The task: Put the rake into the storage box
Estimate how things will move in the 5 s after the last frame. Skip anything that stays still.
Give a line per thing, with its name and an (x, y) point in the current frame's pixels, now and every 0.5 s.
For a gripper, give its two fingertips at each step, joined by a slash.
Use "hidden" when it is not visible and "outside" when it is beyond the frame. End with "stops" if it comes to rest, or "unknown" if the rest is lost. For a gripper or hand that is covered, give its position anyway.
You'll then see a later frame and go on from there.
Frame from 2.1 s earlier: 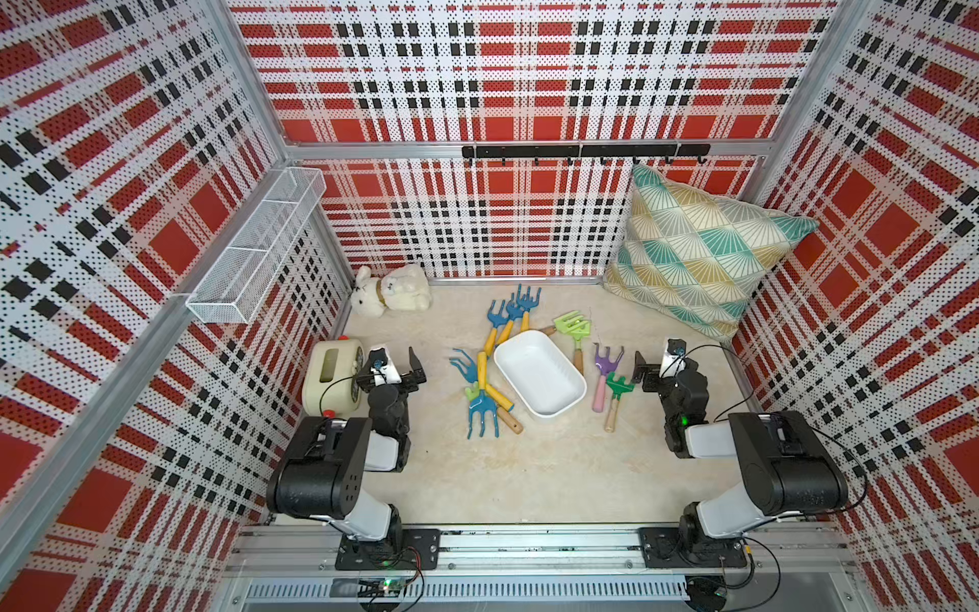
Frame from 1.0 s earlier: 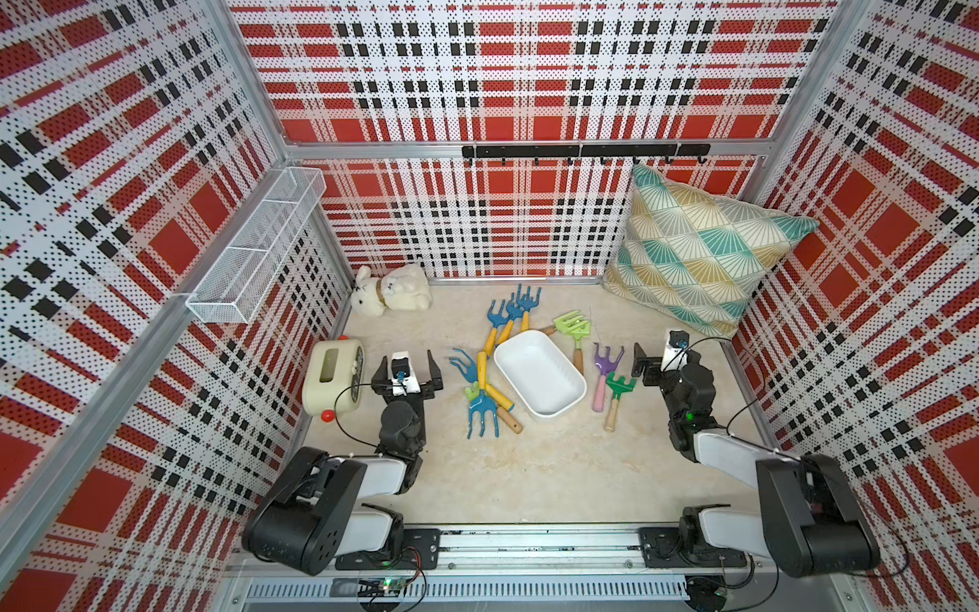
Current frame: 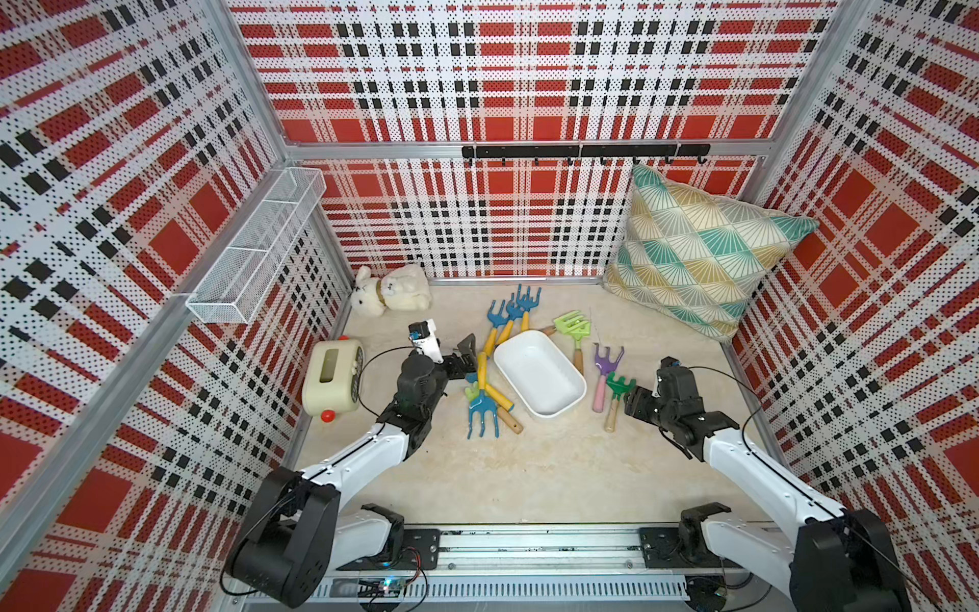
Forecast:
dark green rake with wooden handle: (616, 401) (613, 398) (615, 398) (616, 402) hidden (575, 358) (539, 368) (525, 402) stops
white storage box: (540, 373) (540, 373) (540, 373) (540, 373) (540, 373) (540, 373) (538, 379) (535, 388) stops
robot's left gripper: (439, 341)/(474, 337) (439, 360)/(464, 353) (449, 354)/(483, 350) (427, 361)/(459, 351) (428, 363)/(461, 354) (431, 367)/(463, 357) (432, 368)/(464, 358) stops
robot's right gripper: (626, 397)/(648, 405) (610, 414)/(632, 419) (609, 401)/(632, 407) (605, 409)/(626, 413) (619, 407)/(625, 408) (569, 356)/(576, 356) (531, 384)/(538, 382) (524, 413)/(531, 411) (530, 398)/(559, 393) (590, 366)/(617, 369) (589, 382)/(610, 384)

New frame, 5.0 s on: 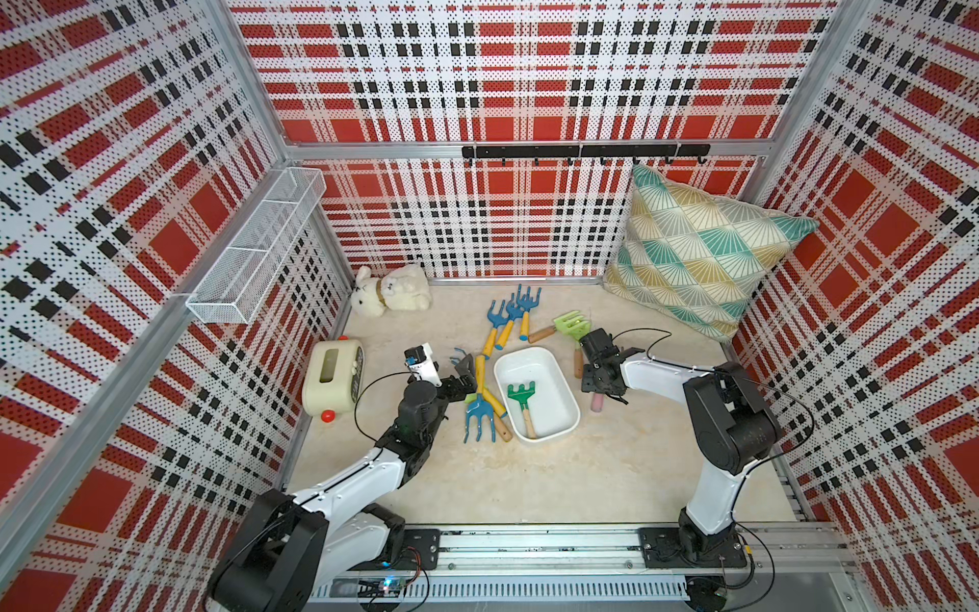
dark green rake with wooden handle: (525, 407) (525, 407) (525, 407) (525, 407) (531, 408) (548, 412) stops
purple rake with pink handle: (603, 376) (601, 375) (592, 368) (555, 377) (559, 395) (580, 407) stops
white storage box: (537, 393) (537, 393) (537, 393) (538, 393) (545, 395) (565, 401) stops
robot's left gripper: (437, 364)/(471, 357) (436, 364)/(471, 356) (435, 362)/(470, 355) (434, 362)/(469, 355) (434, 362)/(469, 355) (436, 364)/(471, 357) (429, 369)/(462, 357) (417, 371)/(446, 355) (410, 370)/(438, 352) stops
robot's right gripper: (589, 382)/(610, 384) (600, 385)/(608, 387) (582, 369)/(590, 368) (549, 383)/(556, 381) (553, 394)/(561, 393) (576, 409)/(591, 406) (546, 396)/(576, 391) (488, 373)/(510, 367) (469, 359)/(488, 355) (470, 377)/(485, 374) (470, 377)/(483, 374)

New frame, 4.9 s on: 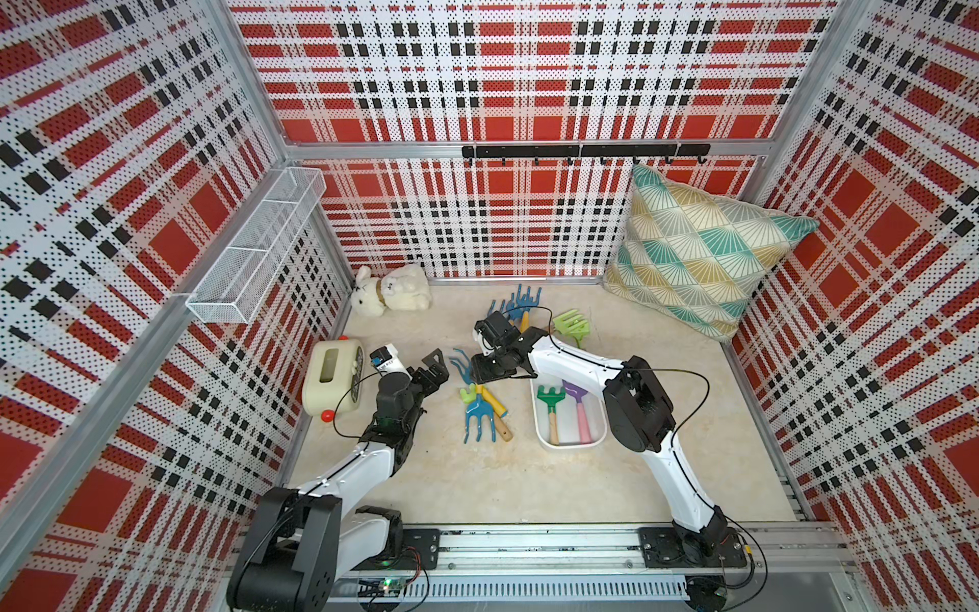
blue fork with yellow handle: (480, 401) (482, 399) (491, 394) (495, 384) (517, 381) (544, 377) (556, 375) (557, 376) (556, 371) (537, 337) (505, 329)
robot's left gripper: (410, 369)/(438, 352) (411, 369)/(439, 351) (413, 370)/(441, 353) (418, 371)/(446, 355) (457, 363)/(486, 361) (521, 374)/(536, 385) (534, 380)/(542, 388) (544, 385)/(545, 385) (541, 382)/(542, 383) (526, 342)/(527, 342) (491, 333)/(493, 333)
robot's right gripper: (469, 377)/(484, 374) (468, 374)/(482, 371) (475, 373)/(484, 372) (481, 359)/(490, 358) (525, 342)/(533, 344) (554, 329)/(561, 332) (550, 347)/(556, 350) (552, 342)/(558, 345) (555, 333)/(576, 340) (578, 336)/(614, 328) (548, 355)/(570, 318)

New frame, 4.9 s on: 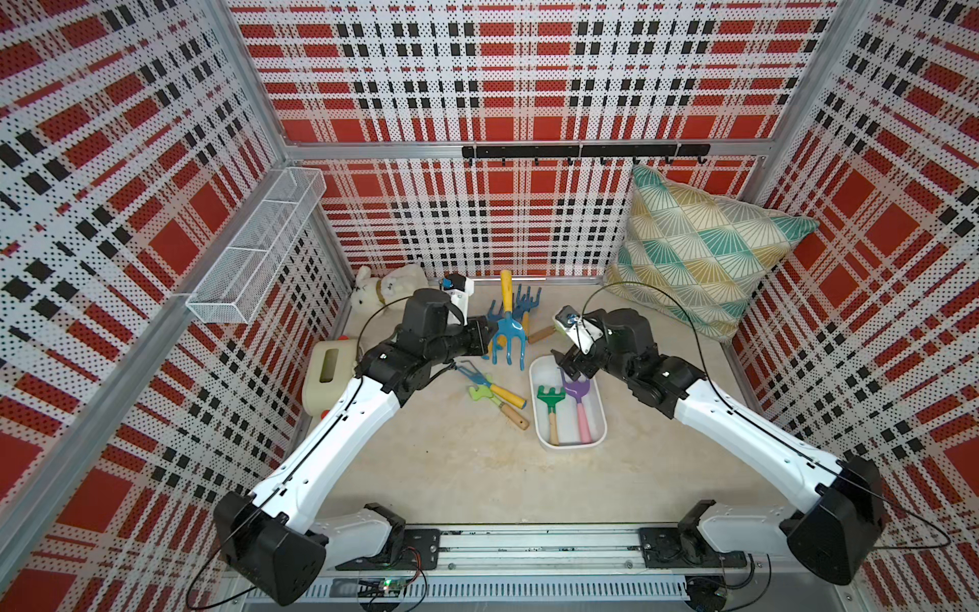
blue fork with yellow handle: (508, 321) (498, 352) (511, 363) (518, 373) (525, 379) (535, 386) (562, 386) (560, 390) (558, 394) (558, 400) (558, 406)
robot's left gripper: (496, 328)/(498, 328) (489, 357)/(490, 357) (503, 371)/(504, 372) (509, 377)/(510, 377) (506, 375)/(507, 376) (451, 336)/(485, 338) (428, 344)/(457, 334) (446, 372)/(477, 367) (432, 379)/(465, 374) (430, 378)/(463, 373) (408, 376)/(437, 364)
robot's right gripper: (554, 351)/(581, 318) (534, 345)/(537, 313) (525, 377)/(518, 347) (526, 367)/(517, 342) (521, 365)/(518, 359) (526, 382)/(524, 373) (547, 386)/(552, 377) (554, 398)/(563, 396) (558, 413)/(566, 412) (553, 412)/(576, 409) (529, 402)/(550, 398)

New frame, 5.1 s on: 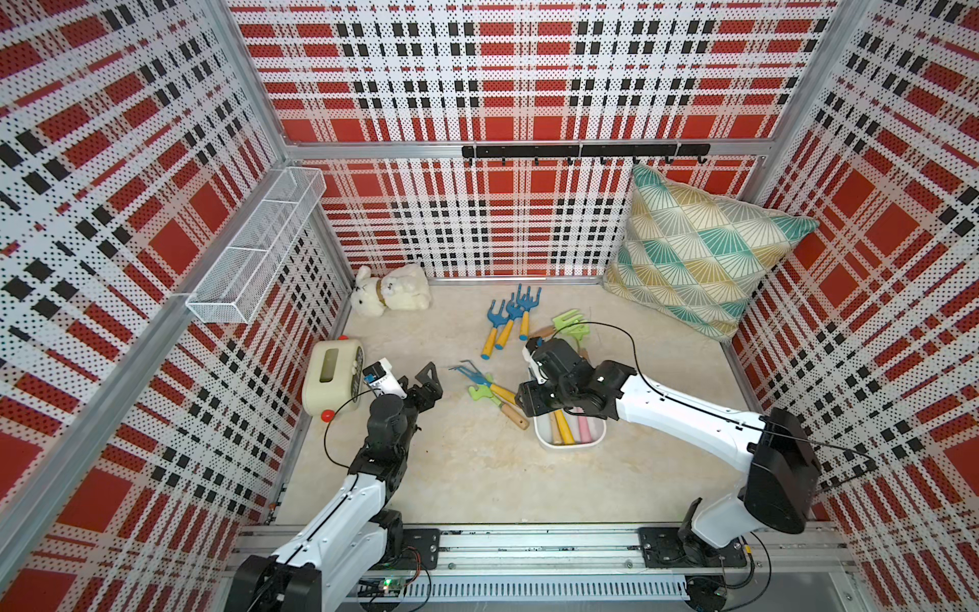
blue claw rake with yellow handle: (489, 384) (489, 384) (488, 384) (482, 385) (483, 382) (489, 371) (493, 356) (554, 376) (571, 390) (571, 399) (571, 402)
robot's right gripper: (515, 401)/(535, 395) (495, 397)/(512, 388) (499, 401)/(513, 392) (489, 401)/(499, 395) (492, 402)/(505, 396) (492, 401)/(500, 396) (493, 385)/(503, 382) (556, 405)/(567, 403) (572, 417)/(583, 416) (570, 426)/(583, 424) (549, 418)/(570, 414)

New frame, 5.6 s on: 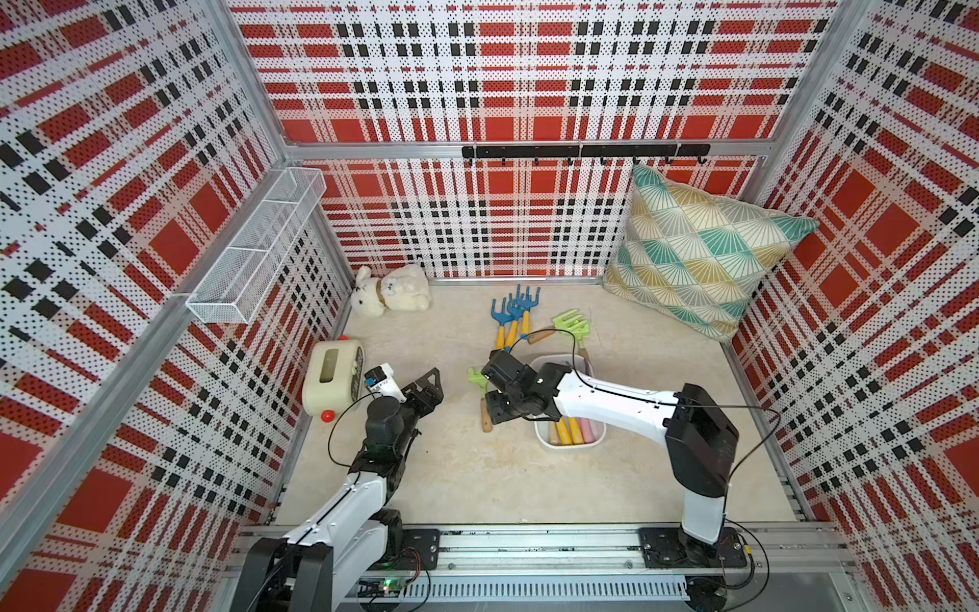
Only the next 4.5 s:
lime rake with wooden handle: (483, 398) (490, 400) (497, 402) (517, 390) (560, 392) (560, 398) stops
robot's left gripper: (413, 385)/(436, 370) (411, 380)/(433, 367) (411, 381)/(433, 367) (411, 380)/(433, 367) (420, 383)/(444, 372) (426, 379)/(452, 368) (449, 356)/(480, 346) (480, 327)/(513, 319) (506, 314)/(525, 311) (496, 324)/(516, 321)
robot's right gripper: (488, 409)/(506, 404) (481, 408)/(499, 401) (489, 410)/(498, 407) (512, 395)/(522, 393) (561, 407)/(571, 406) (551, 408)/(574, 404) (547, 382)/(584, 376) (576, 381)/(617, 375) (594, 379)/(636, 376) (593, 381)/(634, 377)

